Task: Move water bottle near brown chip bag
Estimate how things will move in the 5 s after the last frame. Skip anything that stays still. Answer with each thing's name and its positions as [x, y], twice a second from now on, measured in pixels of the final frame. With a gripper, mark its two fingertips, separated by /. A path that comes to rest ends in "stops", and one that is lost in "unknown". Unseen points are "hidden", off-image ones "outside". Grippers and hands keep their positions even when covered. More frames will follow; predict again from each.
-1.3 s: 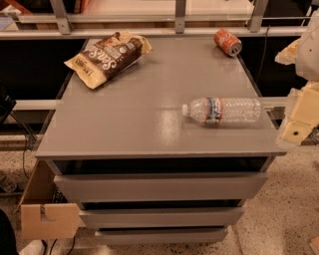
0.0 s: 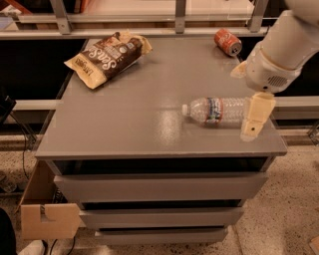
clear plastic water bottle: [223, 110] [222, 110] [221, 109] [221, 101] [226, 92] [224, 80] [206, 62] [181, 52] [170, 51] [163, 53] [154, 56]
white robot gripper with yellow fingers: [247, 138]/[232, 74] [231, 134]/[217, 83] [217, 127]/[208, 95] [216, 116]/[211, 92] [220, 107]/[215, 86] [219, 95]/[214, 74] [202, 77]/[198, 57] [178, 67]/[175, 48] [167, 64]/[165, 46] [161, 67]/[159, 48] [151, 69]/[150, 52]

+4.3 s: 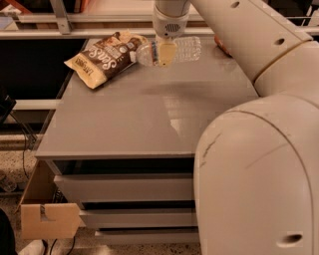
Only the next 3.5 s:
clear plastic water bottle: [166, 52] [157, 55] [148, 59] [144, 62] [140, 66] [137, 69] [138, 71] [138, 73]
white robot gripper with yellow fingers: [164, 66]/[162, 47] [155, 68]/[153, 51] [145, 71]/[145, 54] [141, 75]/[141, 57] [137, 78]/[137, 61] [135, 82]/[135, 62] [136, 86]/[134, 60] [137, 90]/[132, 57]

